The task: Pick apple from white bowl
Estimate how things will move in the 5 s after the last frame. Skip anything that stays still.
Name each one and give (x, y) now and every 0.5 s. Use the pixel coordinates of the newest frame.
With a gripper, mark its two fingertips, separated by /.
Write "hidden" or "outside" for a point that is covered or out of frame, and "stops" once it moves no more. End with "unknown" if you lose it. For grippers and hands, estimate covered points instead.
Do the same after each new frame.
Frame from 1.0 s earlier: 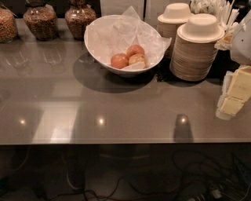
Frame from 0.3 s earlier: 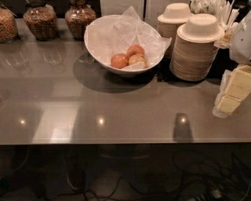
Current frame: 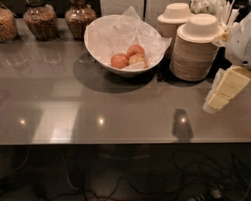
robot gripper: (210, 111)/(206, 108) (187, 94)/(184, 91) (168, 81)/(166, 77) (152, 69)/(151, 65) (144, 63)/(144, 59) (141, 61)/(141, 56) (137, 58)/(138, 53) (137, 56)/(138, 49) (138, 55)/(140, 46) (138, 58)/(139, 48) (138, 61)/(139, 49)

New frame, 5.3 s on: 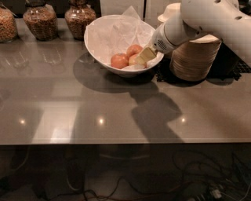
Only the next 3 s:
red-yellow apple: (138, 62) (137, 62) (136, 63) (137, 62) (137, 60) (137, 56) (137, 53)
robot gripper: (138, 62)/(139, 51) (136, 65)/(138, 53) (134, 68)/(136, 55) (131, 68)/(135, 56) (130, 66)/(134, 54) (130, 62)/(134, 51) (131, 58)/(134, 47)

